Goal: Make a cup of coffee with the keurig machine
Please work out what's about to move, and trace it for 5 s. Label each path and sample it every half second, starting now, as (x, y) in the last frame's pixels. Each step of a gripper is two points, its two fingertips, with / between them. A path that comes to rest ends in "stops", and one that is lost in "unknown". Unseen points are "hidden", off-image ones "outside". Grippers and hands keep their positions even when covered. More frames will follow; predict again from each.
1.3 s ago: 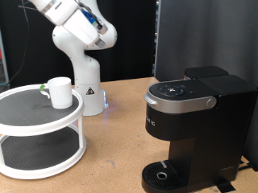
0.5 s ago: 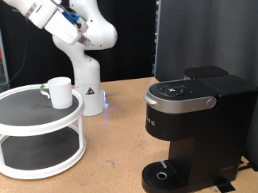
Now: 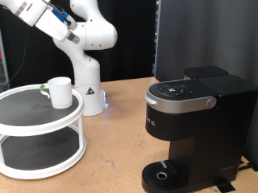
gripper: (83, 44)/(83, 44) (77, 42)/(77, 42) (63, 37)/(63, 37) (59, 36)/(59, 36) (47, 36)/(47, 36) (41, 37)/(41, 37) (42, 40)/(42, 40) (40, 49)/(40, 49) (39, 58)/(39, 58) (45, 62)/(45, 62) (47, 71)/(47, 71)

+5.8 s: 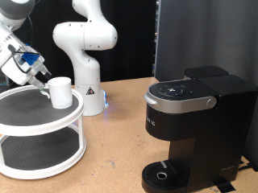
white mug with green-taped handle: (59, 92) (59, 92) (59, 92) (59, 92) (60, 92) (63, 81) (67, 68) (80, 75) (96, 85) (107, 90) (109, 94)
gripper: (43, 82)/(47, 74) (45, 89)/(51, 80) (47, 95)/(54, 85) (46, 94)/(53, 85) (47, 91)/(51, 88) (48, 90)/(49, 89) (51, 74)/(52, 73) (55, 69)/(56, 68) (72, 78)/(73, 78) (90, 85)/(91, 84) (95, 89)/(96, 89)

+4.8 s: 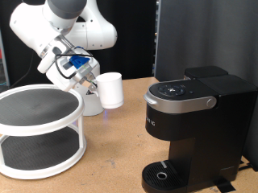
white mug with green-taped handle: (109, 90) (109, 99) (112, 110) (114, 122) (117, 129) (120, 134) (121, 138) (123, 141) (127, 144) (135, 147) (144, 146)
gripper: (94, 89)/(95, 88) (97, 89)/(97, 88) (97, 100)/(97, 99) (100, 113)/(101, 111) (103, 122)/(104, 120) (105, 128)/(106, 126) (108, 131)/(108, 129) (108, 135)/(109, 134) (111, 136)/(112, 134) (115, 140)/(116, 139) (124, 144)/(125, 142)

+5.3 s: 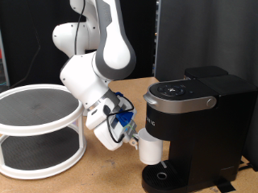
white mug with green-taped handle: (150, 146) (153, 151) (156, 155) (160, 160) (160, 161) stops
gripper: (130, 143)/(131, 141) (138, 142)/(138, 140) (140, 146)/(140, 145) (143, 152)/(144, 151) (147, 156)/(147, 155) (146, 159)/(148, 153) (137, 157)/(142, 142) (133, 144)/(137, 129) (133, 135)/(136, 120) (131, 116)/(135, 102) (129, 92)/(133, 79)

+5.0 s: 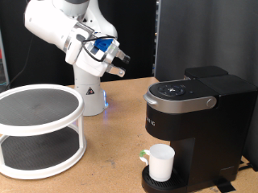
gripper: (129, 92)/(133, 79) (125, 73)/(129, 62) (135, 63)/(139, 52) (145, 62)/(145, 51) (147, 56)/(138, 48) (148, 54)/(136, 45) (153, 50)/(139, 42) (164, 50)/(149, 42) (175, 56)/(159, 48) (181, 59)/(165, 50) (181, 66)/(167, 57)

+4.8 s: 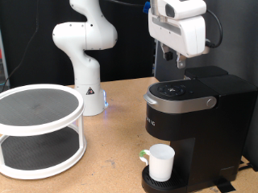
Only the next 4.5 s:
gripper: (182, 63)/(167, 54) (177, 68)/(170, 64) (170, 76)/(170, 76) (171, 87)/(170, 87) (171, 90)/(171, 90) (172, 90)/(172, 90) (169, 90)/(169, 89) (169, 90)/(169, 90) (166, 90)/(166, 90) (166, 90)/(166, 90)

